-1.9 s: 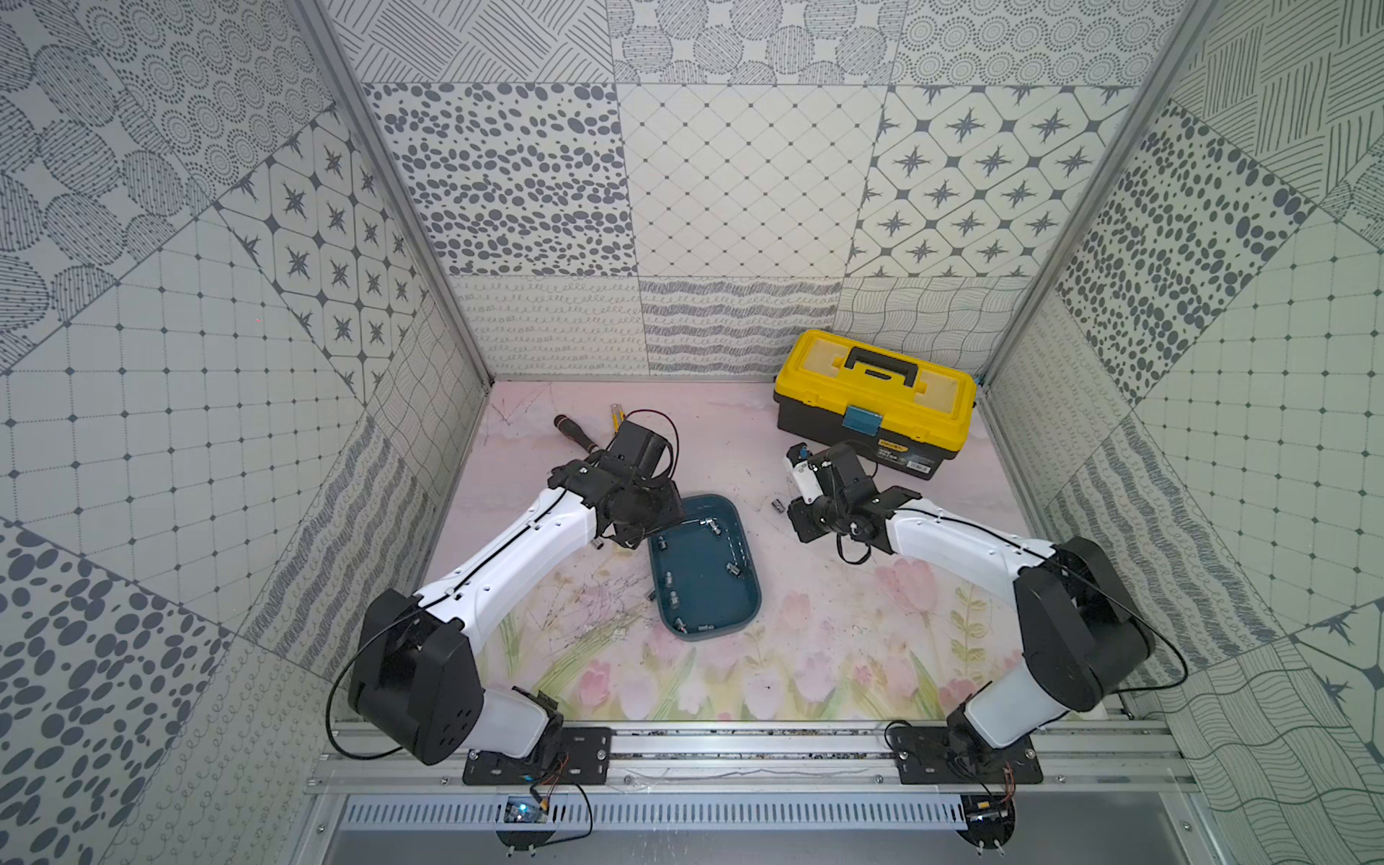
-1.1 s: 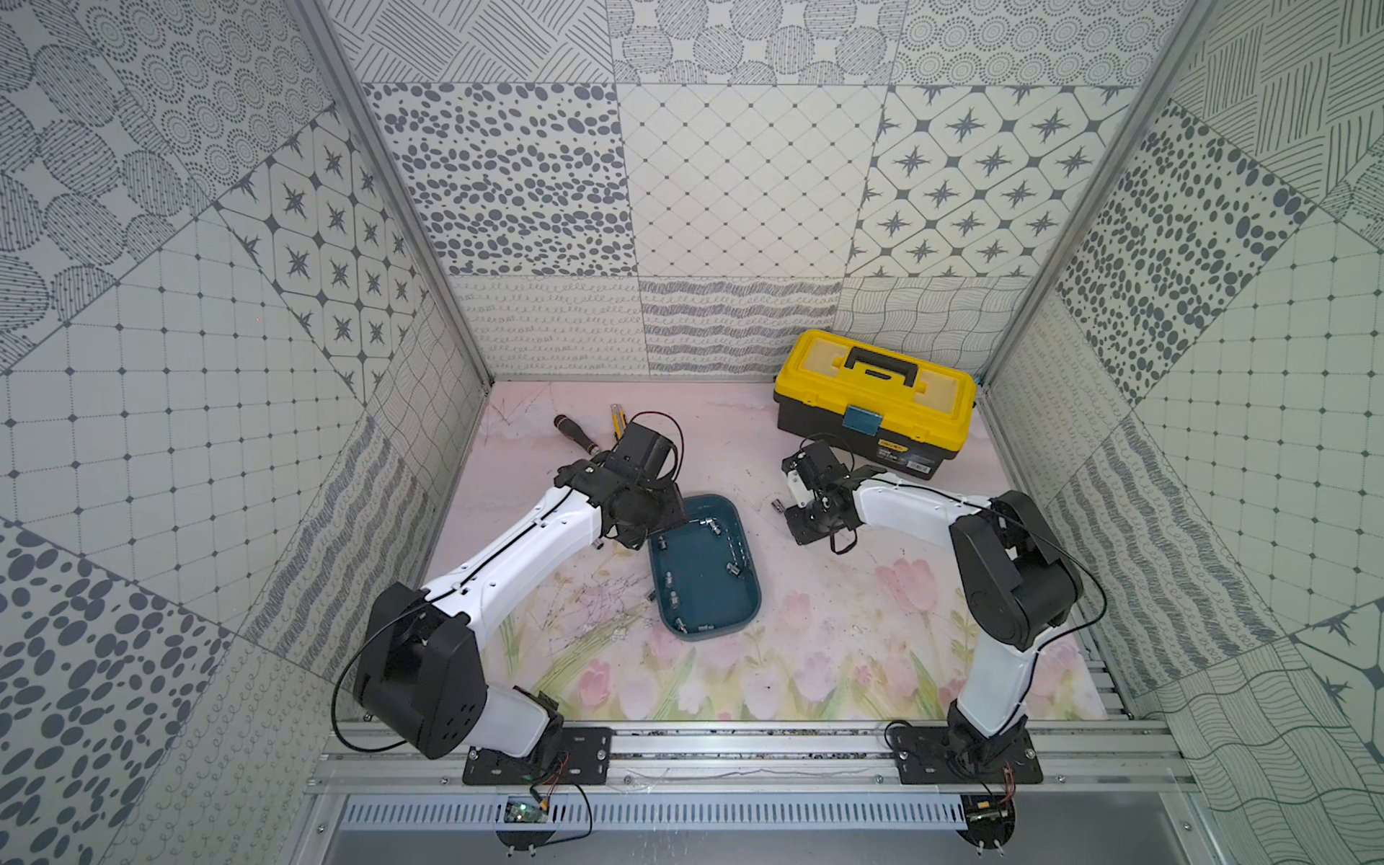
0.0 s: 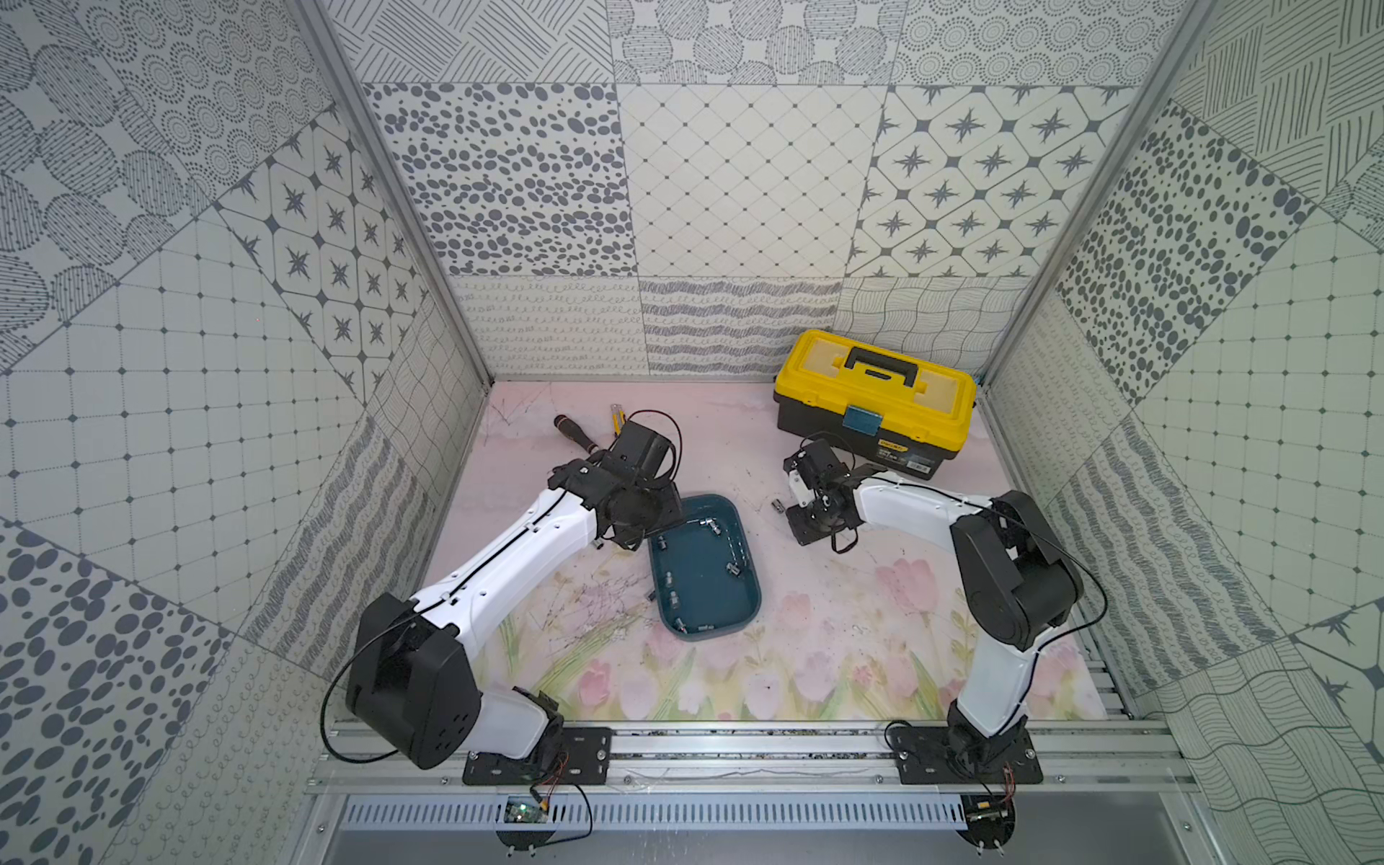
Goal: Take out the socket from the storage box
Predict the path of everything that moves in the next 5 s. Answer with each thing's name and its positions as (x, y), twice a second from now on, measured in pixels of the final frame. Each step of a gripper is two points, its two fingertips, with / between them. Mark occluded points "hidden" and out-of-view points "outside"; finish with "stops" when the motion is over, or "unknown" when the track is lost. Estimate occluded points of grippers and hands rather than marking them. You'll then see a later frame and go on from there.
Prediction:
small metal socket: (733, 569) hidden hidden hidden hidden hidden hidden hidden hidden hidden (625, 545)
robot's left gripper: (655, 521)/(681, 510) (692, 533)/(720, 527) (713, 559)/(740, 555) (718, 570)/(744, 563) (720, 566)/(742, 559) (725, 564)/(737, 560) (723, 553)/(733, 550) (673, 509)/(683, 506) (615, 530)/(624, 525) (620, 540)/(630, 534) (619, 538)/(635, 528)

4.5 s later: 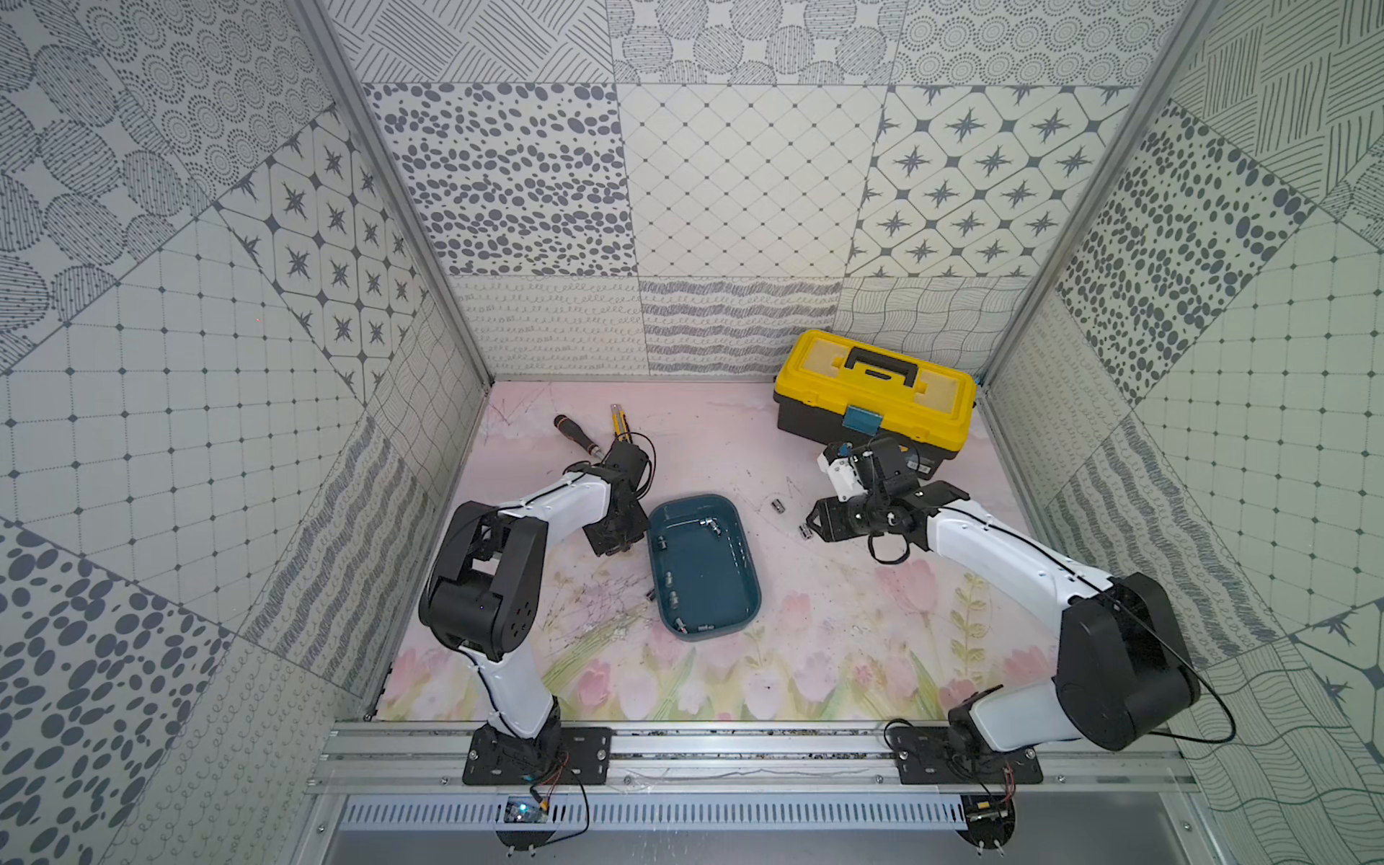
robot's left gripper: (620, 540)/(630, 534) (619, 538)/(635, 528) (612, 518)/(631, 507) (592, 509)/(616, 496) (588, 521)/(612, 507) stops
robot's right gripper: (808, 522)/(827, 519) (802, 519)/(821, 516) (764, 518)/(785, 513) (699, 524)/(723, 520) (668, 567)/(693, 561) (666, 577)/(693, 569) (666, 582)/(692, 573) (666, 583)/(688, 573) (666, 576)/(683, 567) (668, 570)/(678, 565) (677, 566)/(684, 563)

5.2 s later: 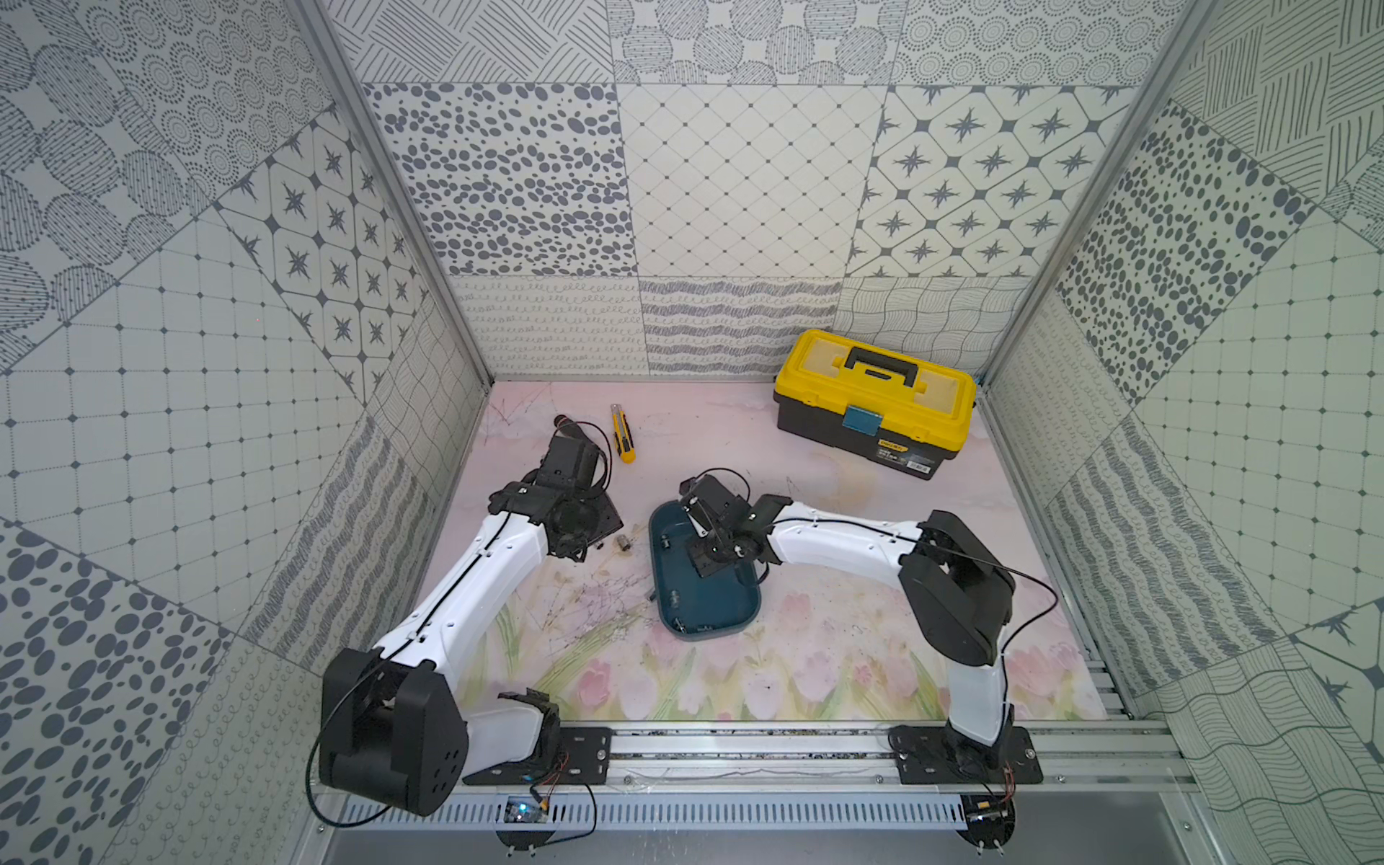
robot's left gripper: (587, 529)/(612, 515) (589, 529)/(613, 515) (590, 529)/(613, 515) (590, 529)/(613, 515) (590, 529)/(613, 514) (590, 529)/(613, 514) (590, 529)/(614, 514) (615, 521)/(640, 509) (687, 542)/(712, 535) (710, 537)/(734, 530) (709, 531)/(731, 523)
robot's right gripper: (698, 553)/(705, 550) (767, 503)/(775, 502) (788, 533)/(795, 531) (786, 533)/(793, 531) (783, 536)/(797, 533) (780, 536)/(798, 533) (779, 523)/(797, 519) (788, 506)/(808, 503) (803, 522)/(825, 520) stops

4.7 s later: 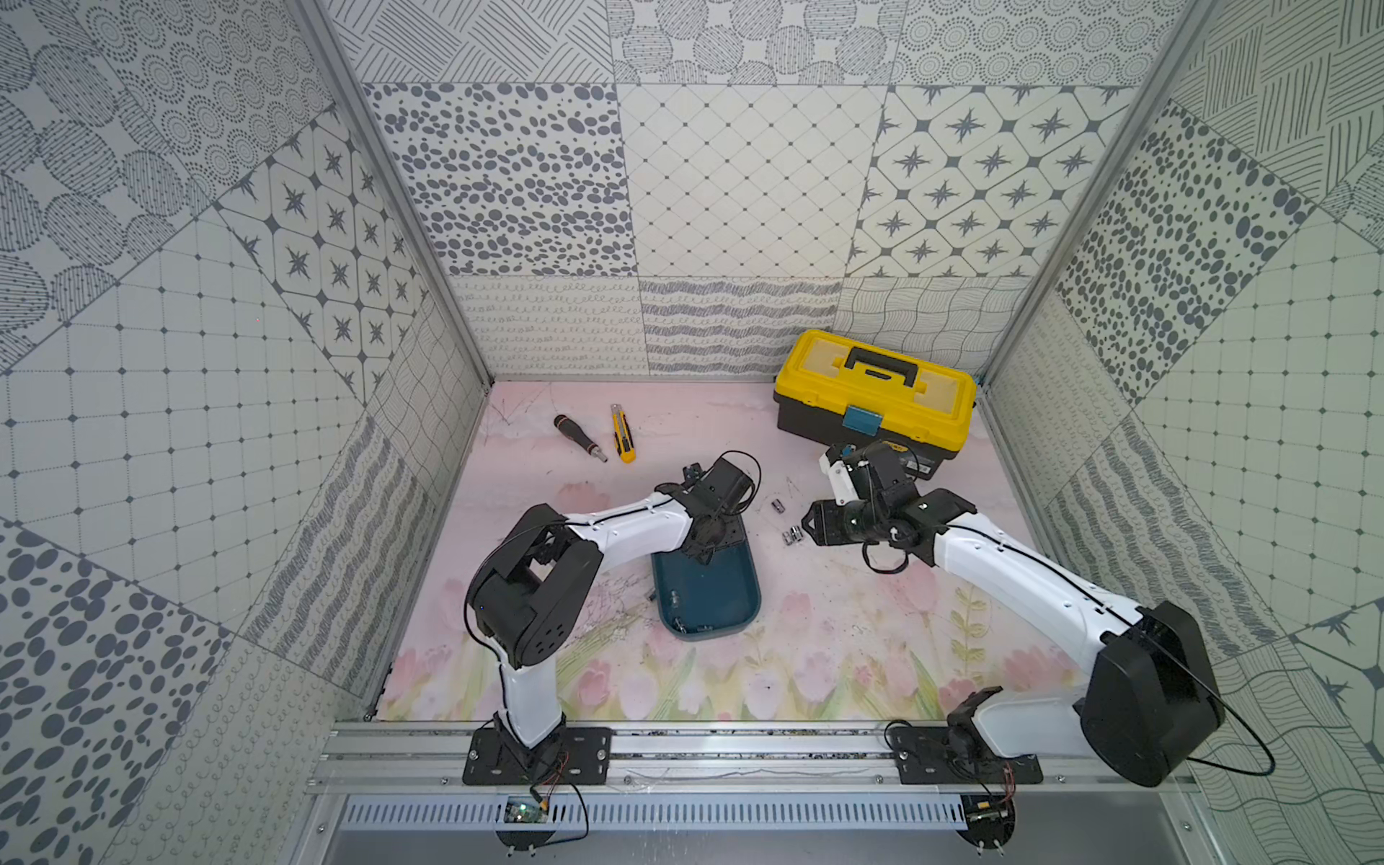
robot's left gripper: (711, 535)/(734, 527) (708, 529)/(730, 521) (707, 523)/(723, 516) (707, 526)/(719, 521) (705, 528)/(716, 524) (699, 525)/(710, 523) (691, 524)/(702, 522) (647, 502)/(657, 497) (621, 516)/(631, 510) stops

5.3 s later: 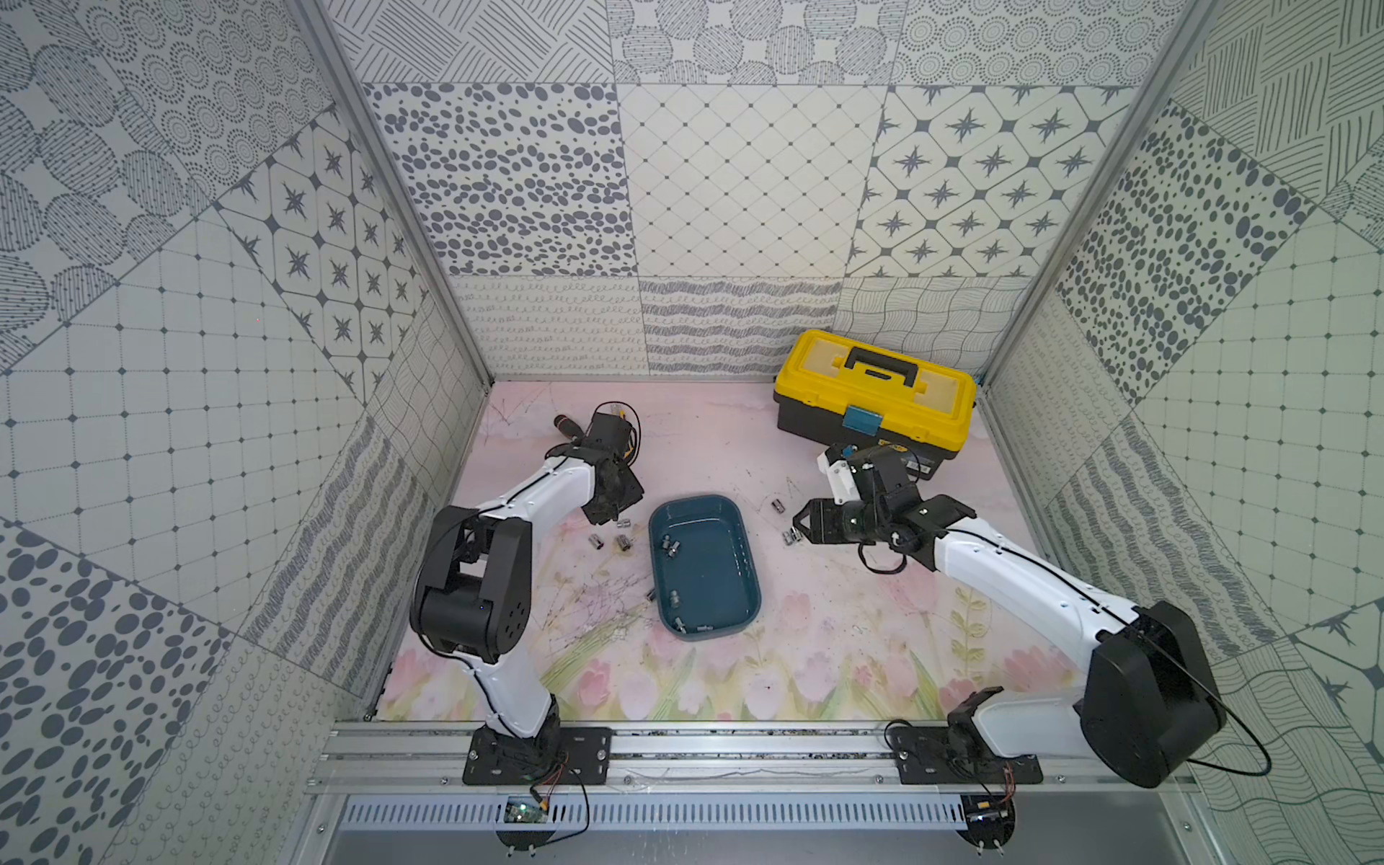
robot's left gripper: (612, 506)/(630, 494) (604, 494)/(624, 480) (586, 495)/(611, 478) (578, 506)/(608, 486) (580, 507)/(610, 488) (579, 511)/(608, 491) (580, 513)/(609, 493) stops
robot's right gripper: (794, 521)/(815, 522) (739, 520)/(758, 513) (681, 547)/(699, 533) (670, 559)/(688, 541) (667, 563)/(683, 544) (663, 559)/(678, 541) (665, 558)/(676, 544) (673, 554)/(682, 543) (719, 512)/(731, 501) (756, 523)/(768, 515) (749, 520)/(761, 513)

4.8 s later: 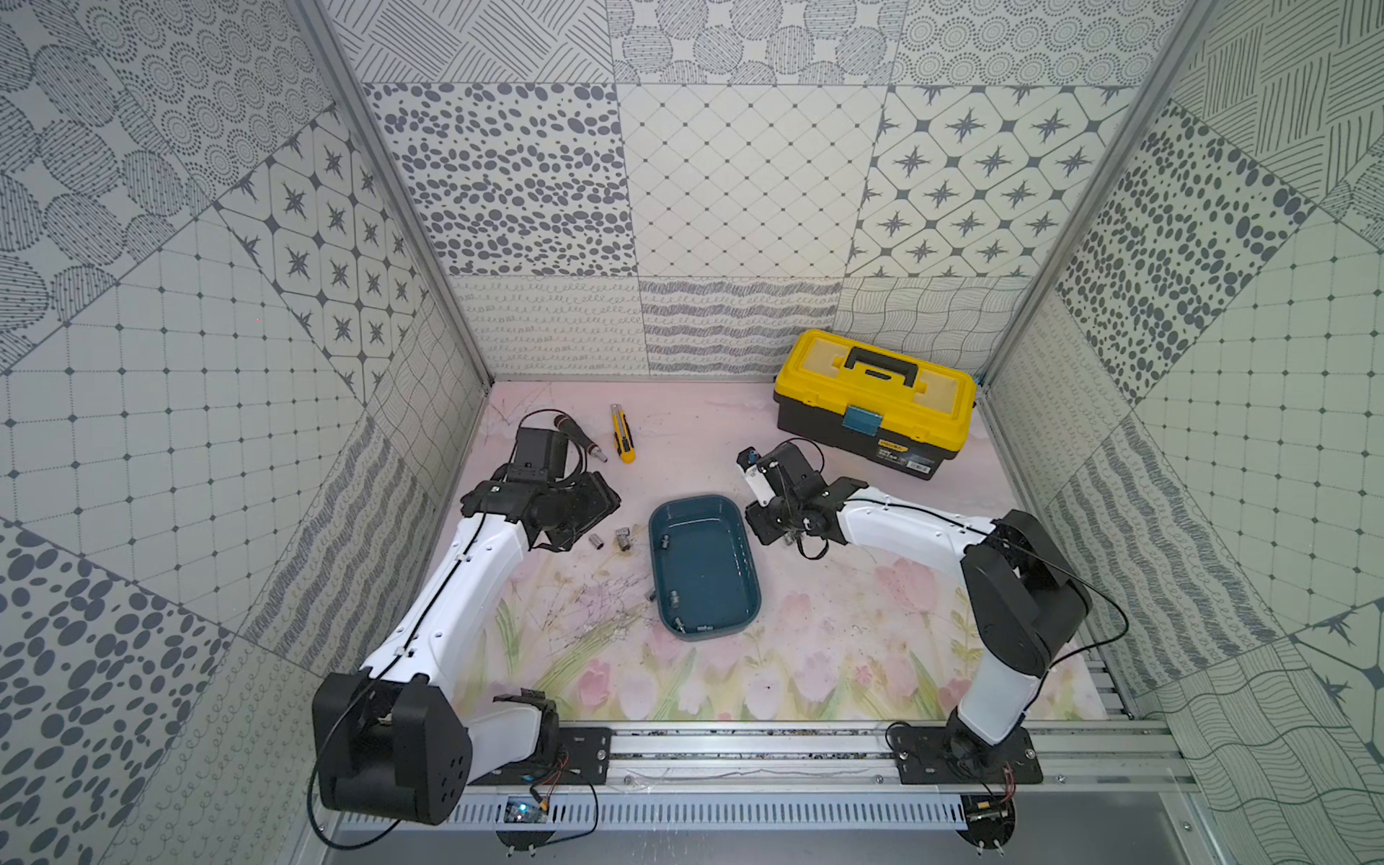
small metal socket: hidden hidden hidden hidden (774, 545) hidden hidden hidden (792, 569) stops
robot's left gripper: (589, 518)/(615, 497) (591, 516)/(617, 496) (592, 516)/(618, 495) (592, 516)/(618, 495) (594, 516)/(620, 495) (596, 516)/(621, 495) (599, 518)/(623, 497) (599, 518)/(624, 497) (599, 518)/(624, 497) (599, 518)/(624, 497) (631, 522)/(658, 505)
robot's right gripper: (749, 519)/(761, 511) (755, 527)/(767, 520) (755, 532)/(767, 524) (752, 534)/(770, 523) (753, 528)/(771, 517) (784, 553)/(793, 548) (799, 578)/(807, 574) (803, 575)/(811, 572) (804, 567)/(811, 564) (804, 566)/(812, 563) (795, 556)/(811, 552)

